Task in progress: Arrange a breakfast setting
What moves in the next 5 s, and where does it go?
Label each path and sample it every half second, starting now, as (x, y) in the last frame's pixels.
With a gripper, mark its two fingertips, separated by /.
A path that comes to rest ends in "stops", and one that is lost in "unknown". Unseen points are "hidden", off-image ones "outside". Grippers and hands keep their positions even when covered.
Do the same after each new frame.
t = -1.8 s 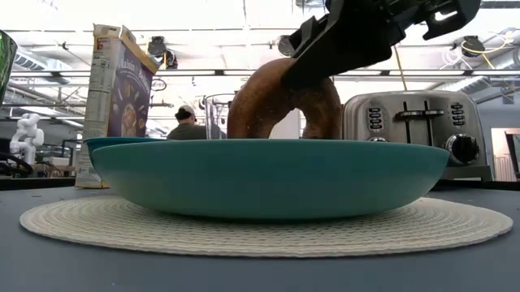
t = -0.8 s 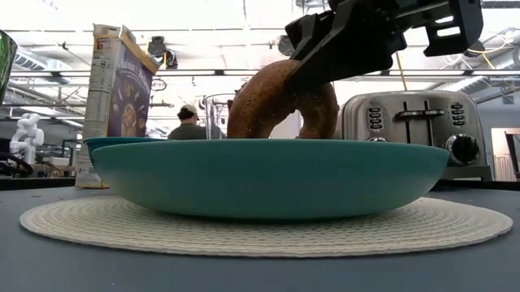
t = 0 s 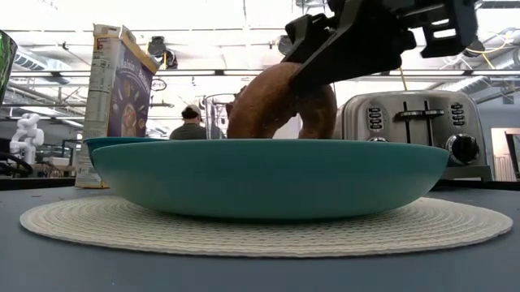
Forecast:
robot's right gripper: (287, 89)/(270, 89) (296, 80)/(270, 92) outside outside outside outside outside outside outside outside outside

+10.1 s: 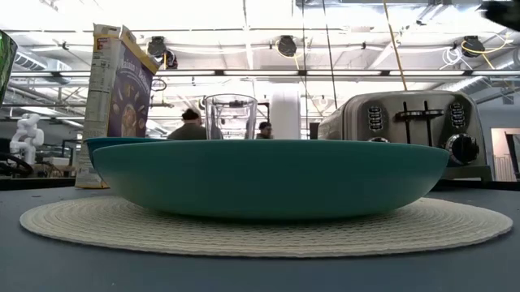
dark brown muffin: hidden hidden (331, 76) (330, 101) (329, 135) hidden hidden hidden hidden hidden hidden
robot's right gripper: outside outside (310, 51)/(316, 61) (319, 109)/(326, 113) (312, 145)/(322, 145) (316, 174)/(326, 172) (314, 172)/(325, 170) stops

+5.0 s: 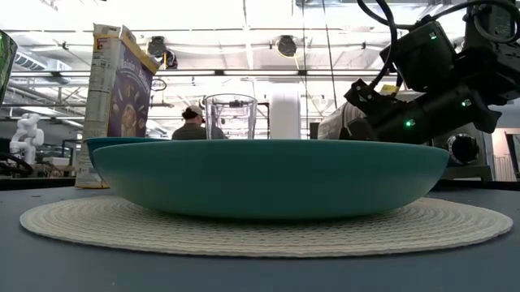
robot's right gripper: (313, 172)/(326, 169) (310, 166)/(323, 162) (306, 123)/(318, 124) (307, 62)/(314, 84) (314, 48)/(316, 72) stops

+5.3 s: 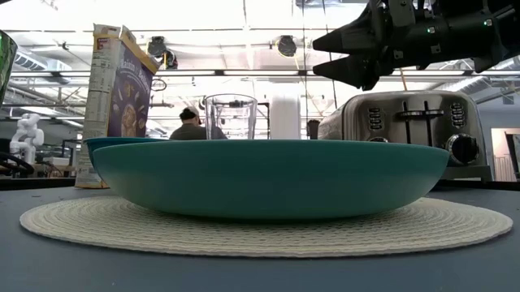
metal spoon: hidden hidden hidden hidden hidden hidden (24, 29) (26, 55) (29, 99) (71, 166) (68, 170)
robot's left gripper: outside outside outside outside outside outside outside outside (20, 107)/(28, 103) (52, 169)/(60, 164) (44, 175)/(52, 170)

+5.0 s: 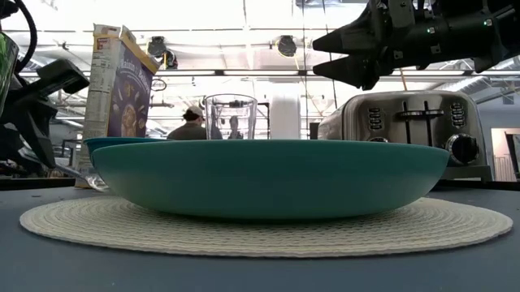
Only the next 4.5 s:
metal spoon: (68, 170) (64, 176) (63, 181) (64, 184) (64, 189) stops
robot's left gripper: (44, 175)/(52, 170) (39, 186)/(48, 181) (37, 199)/(45, 195) (31, 202)/(53, 190) outside/(8, 184) outside (18, 99)/(28, 75) (109, 18)/outside (118, 4)/outside (107, 8)/outside
robot's right gripper: (315, 47)/(316, 71) (315, 46)/(316, 71) (315, 45)/(316, 70) (315, 45)/(316, 70) (315, 45)/(316, 70) (314, 38)/(316, 65) outside/(325, 31) outside/(353, 5) outside/(378, 5) outside

